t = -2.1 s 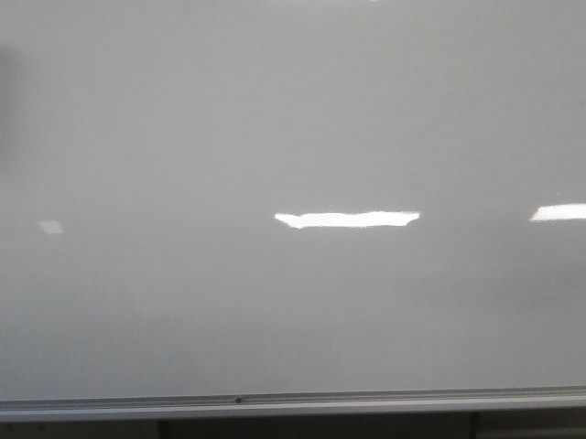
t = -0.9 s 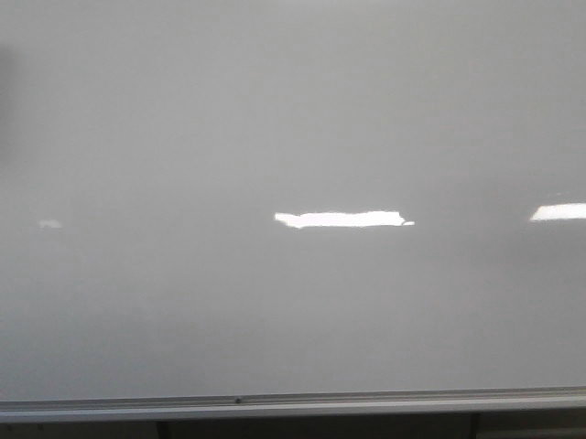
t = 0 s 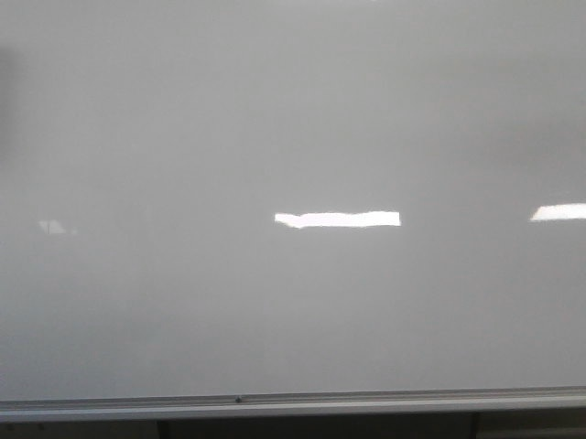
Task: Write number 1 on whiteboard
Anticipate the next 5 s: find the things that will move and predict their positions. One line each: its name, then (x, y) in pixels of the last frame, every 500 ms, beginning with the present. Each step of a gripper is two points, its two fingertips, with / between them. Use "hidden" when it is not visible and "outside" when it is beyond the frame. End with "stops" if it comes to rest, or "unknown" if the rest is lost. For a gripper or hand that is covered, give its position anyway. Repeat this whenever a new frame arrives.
whiteboard marker with taped magnet: hidden hidden hidden hidden hidden hidden hidden hidden hidden (119, 57) (154, 57)
robot's left gripper: outside outside outside outside outside outside outside outside outside (52, 89)/(52, 97) (126, 111)/(124, 123)

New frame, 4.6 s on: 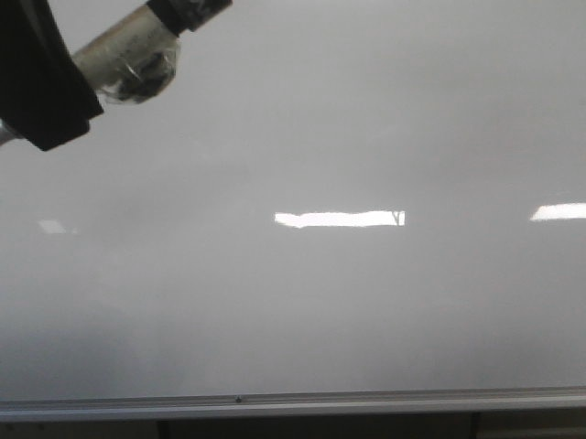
whiteboard marker with taped magnet: (119, 57) (161, 57) (177, 57) (177, 57) (219, 61) (513, 59) (577, 66) (580, 75) (579, 62) (573, 27) (574, 46)
robot's left gripper: (69, 108)/(68, 117) (131, 109)/(128, 121) (134, 106)/(132, 118) (134, 106)/(132, 118) (118, 57)/(106, 113) outside outside stops

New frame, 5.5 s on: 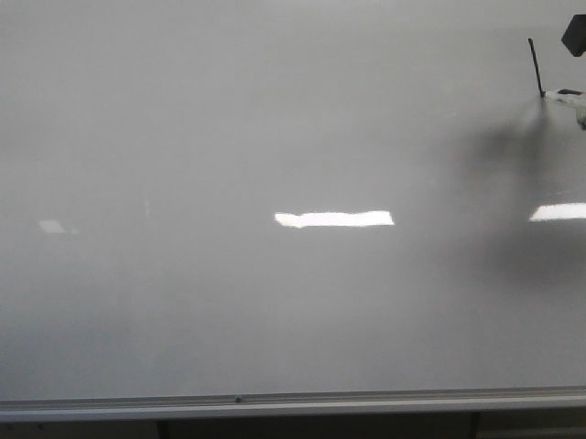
whiteboard marker with taped magnet: (577, 101) (526, 71) (475, 41) (434, 15) (413, 9) (348, 4) hidden hidden (3, 68) (6, 91) (7, 91)
robot's left gripper: outside outside outside (298, 14)/(315, 46) (310, 24)/(314, 30) outside outside outside outside outside/(21, 136) outside
robot's right gripper: outside outside (583, 12)/(565, 10) outside outside outside outside outside outside stops

